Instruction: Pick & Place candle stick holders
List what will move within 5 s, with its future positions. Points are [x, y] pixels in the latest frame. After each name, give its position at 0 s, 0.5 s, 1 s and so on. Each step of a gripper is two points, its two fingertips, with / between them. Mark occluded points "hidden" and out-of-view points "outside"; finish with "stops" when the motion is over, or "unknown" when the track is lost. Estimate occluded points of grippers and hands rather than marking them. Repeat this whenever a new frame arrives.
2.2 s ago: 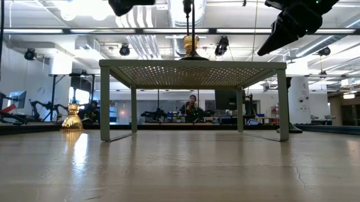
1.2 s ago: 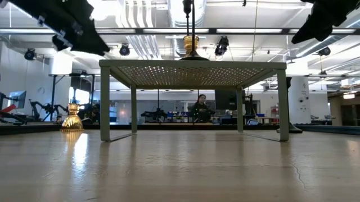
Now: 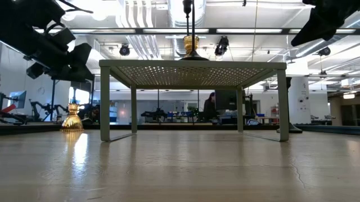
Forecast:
robot's left gripper: [83, 75]/[92, 73] [83, 76]/[91, 73] [83, 69]/[92, 67] [85, 67]/[93, 66] [87, 69]/[95, 67] stops
robot's right gripper: [292, 44]/[292, 45] [291, 44]/[292, 45] [291, 55]/[293, 56] [283, 57]/[289, 57] [283, 67]/[289, 66] [284, 77]/[289, 75] [310, 75]/[317, 75] [295, 87]/[301, 88] [294, 93]/[300, 92] [295, 99]/[305, 99] [291, 96]/[300, 96]

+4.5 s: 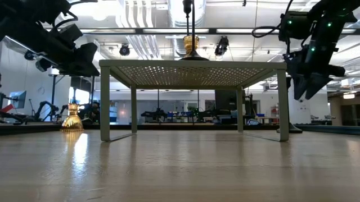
black candlestick holder: [287, 105] [287, 105] [287, 105] [287, 105] [286, 102] [280, 82] [268, 54] [252, 40] [242, 38] [236, 37] [235, 37]
robot's right gripper: [295, 99]/[305, 99] [291, 96]/[300, 96] [280, 92]/[288, 92] [281, 97]/[289, 97] [284, 99]/[288, 99] [278, 80]/[278, 80] [266, 46]/[266, 46] [252, 32]/[252, 32] [232, 33]/[232, 34] [234, 30]/[234, 31] [237, 38]/[237, 38]

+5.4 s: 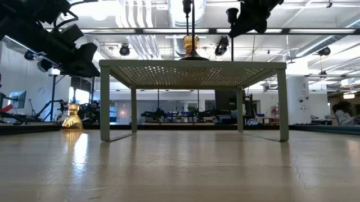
black candlestick holder: [232, 39] [232, 46] stops
robot's left gripper: [90, 70]/[97, 69] [90, 70]/[97, 69] [90, 70]/[97, 69] [90, 70]/[97, 69] [90, 71]/[98, 70] [106, 57]/[109, 53] [78, 41]/[66, 27] [12, 34]/outside outside outside outside
robot's right gripper: [230, 36]/[230, 36] [232, 45]/[232, 45] [230, 45]/[230, 45] [230, 45]/[231, 46] [237, 44]/[239, 48] [269, 27]/[270, 33] [278, 31]/[279, 37] [270, 31]/[271, 35] [259, 25]/[260, 30] [256, 22]/[257, 27] [256, 22]/[257, 27]

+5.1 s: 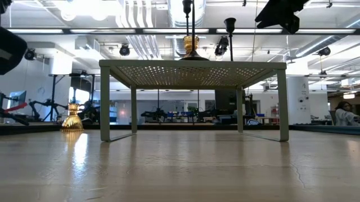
black candlestick holder: hidden hidden hidden [111, 4] [131, 21] [145, 34] [149, 42] [150, 47] stops
robot's left gripper: outside outside outside outside [134, 5]/[134, 5] [146, 21]/[146, 20] [149, 32]/[149, 32] [150, 40]/[150, 40] [150, 40]/[150, 40] [149, 41]/[150, 39] [137, 34]/[138, 28]
robot's right gripper: [256, 22]/[257, 27] [256, 22]/[257, 27] [256, 22]/[257, 27] [264, 28]/[265, 32] [270, 25]/[272, 28] stops

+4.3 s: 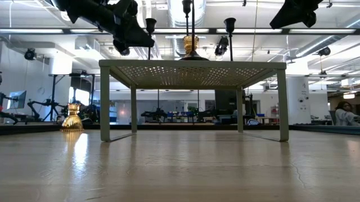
robot's left gripper: [150, 41]/[150, 39] [146, 36]/[147, 31] [114, 45]/[118, 41] [94, 65]/[102, 66] [75, 84]/[84, 86] [57, 101]/[69, 106] [63, 109]/[78, 115] [64, 114]/[81, 117] [66, 110]/[83, 111] [69, 107]/[82, 107] [73, 108]/[80, 109]

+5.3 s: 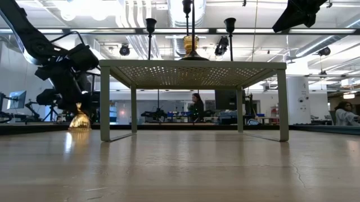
gold ribbed candle holder: [80, 117] [91, 108] [90, 77] [91, 50] [108, 43] [124, 36] [137, 34] [146, 42] [147, 49] [134, 48] [130, 49]
robot's left gripper: [79, 108]/[85, 108] [89, 99]/[95, 97] [88, 69]/[93, 66] [92, 44]/[95, 39] [106, 23]/[106, 15] [126, 19]/[125, 12] [146, 27]/[146, 22] [149, 37]/[151, 34] [152, 41]/[154, 38] [138, 45]/[139, 40] [135, 45]/[135, 41]

